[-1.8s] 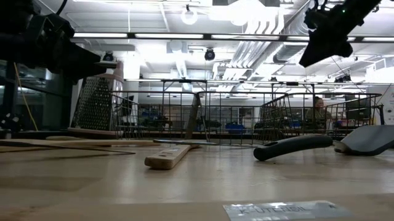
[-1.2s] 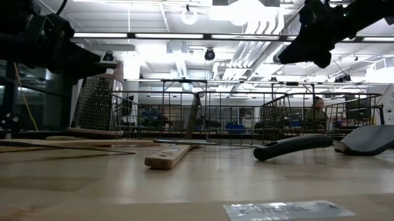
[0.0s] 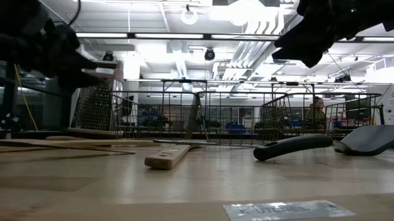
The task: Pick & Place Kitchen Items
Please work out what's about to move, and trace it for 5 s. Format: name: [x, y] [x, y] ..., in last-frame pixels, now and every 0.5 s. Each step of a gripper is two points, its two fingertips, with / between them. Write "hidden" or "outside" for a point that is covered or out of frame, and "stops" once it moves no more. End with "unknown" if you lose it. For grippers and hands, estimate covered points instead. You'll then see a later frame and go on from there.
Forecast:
dark table knife: [63, 147] [63, 147] [63, 147] [63, 147] [63, 147] [63, 147] [63, 147] [48, 146] [46, 146] [52, 134] [118, 73]
robot's left gripper: [102, 84]/[97, 69] [85, 96]/[85, 81] [71, 108]/[72, 93] [18, 120]/[8, 108] [23, 114]/[18, 102] [13, 134]/[9, 127] outside outside outside outside [120, 82]/[120, 81]

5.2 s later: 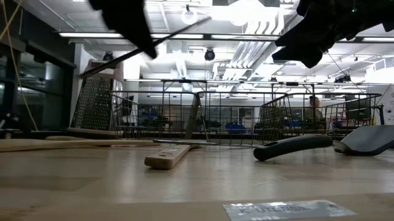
dark table knife: [147, 47] [207, 45] [222, 37] [236, 28] [247, 21] [247, 21] [247, 22] [248, 23] [250, 25] [259, 28] [280, 47]
robot's left gripper: [159, 55]/[160, 54] [226, 39]/[227, 38] [253, 18]/[254, 17] [260, 1]/outside outside outside outside [258, 6]/[262, 0] [245, 8]/[248, 3] [205, 31]/[207, 27] [170, 60]/[171, 58]
robot's right gripper: [275, 45]/[272, 57] [275, 44]/[272, 56] [275, 41]/[272, 54] [260, 21]/[257, 34] [240, 17]/[240, 29] [235, 22]/[235, 27] [235, 24]/[235, 27] [235, 30]/[236, 33] [236, 39]/[236, 39] [247, 45]/[247, 45] [280, 75]/[280, 75]

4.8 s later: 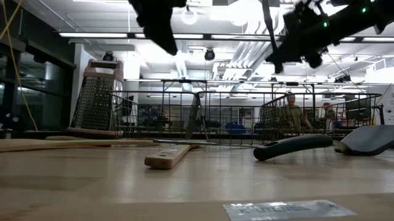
dark table knife: [272, 33] [292, 69] [298, 86] [305, 107] [313, 121] [311, 122] [311, 122] [310, 130] [310, 137] stops
robot's left gripper: [175, 56]/[176, 53] [165, 63]/[165, 60] [152, 51]/[151, 43] stops
robot's right gripper: [267, 61]/[267, 61] [293, 90]/[293, 90] [309, 108]/[309, 108] [319, 123]/[319, 123] [326, 135]/[326, 135] [325, 137]/[325, 137] [325, 137]/[325, 137] [324, 137]/[325, 137] [322, 138]/[328, 136] [311, 120]/[317, 118] [301, 84]/[306, 86]

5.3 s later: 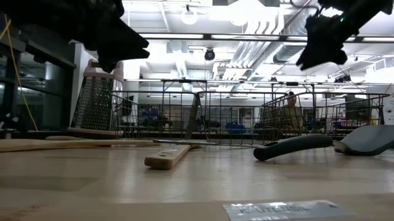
robot's left gripper: [150, 53]/[148, 44] [149, 55]/[148, 46] [148, 53]/[147, 45] [144, 50]/[143, 44] [127, 64]/[123, 56] [126, 65]/[122, 58] [126, 68]/[122, 61] [125, 72]/[121, 65] [124, 77]/[120, 71] [123, 80]/[119, 74] [123, 80]/[119, 74]
robot's right gripper: [296, 64]/[300, 68] [281, 13]/[280, 22] [248, 12]/[244, 19] [223, 53]/[218, 57] [223, 102]/[215, 102] [213, 132]/[206, 129] [208, 137]/[203, 135] [209, 140]/[204, 137] [212, 147]/[206, 144] [213, 148]/[210, 147] [213, 148]/[211, 147]

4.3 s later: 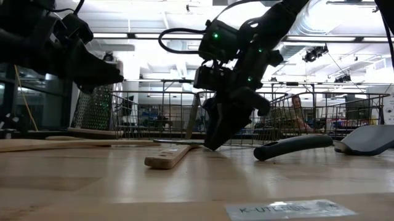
silver table knife: [207, 144] [207, 144] [207, 144] [207, 144] [212, 121] [220, 69] [242, 56] [271, 72] [294, 90] [308, 107] [312, 117]
robot's left gripper: [123, 77]/[120, 72] [123, 80]/[119, 74] [123, 80]/[119, 74] [123, 80]/[119, 74] [122, 82]/[118, 76] [121, 86]/[117, 81] [121, 86]/[117, 81] stops
robot's right gripper: [213, 148]/[208, 146] [213, 148]/[211, 147] [213, 148]/[212, 147] [212, 147]/[211, 147] [210, 121]/[210, 121] [210, 62]/[210, 63] [236, 56]/[236, 56] [273, 75]/[274, 75] [294, 92]/[295, 91] [307, 109]/[308, 109] [305, 120]/[307, 119]

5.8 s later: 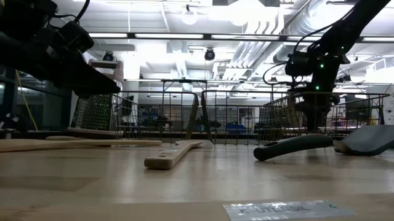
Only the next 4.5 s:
robot's right gripper: [311, 130]/[312, 130] [310, 134]/[311, 134] [308, 135]/[310, 134] [305, 133]/[307, 132] [305, 132]/[307, 132] [305, 132]/[307, 132] [302, 131]/[306, 130] [300, 119]/[304, 118] [296, 102]/[300, 103] [290, 87]/[293, 88]

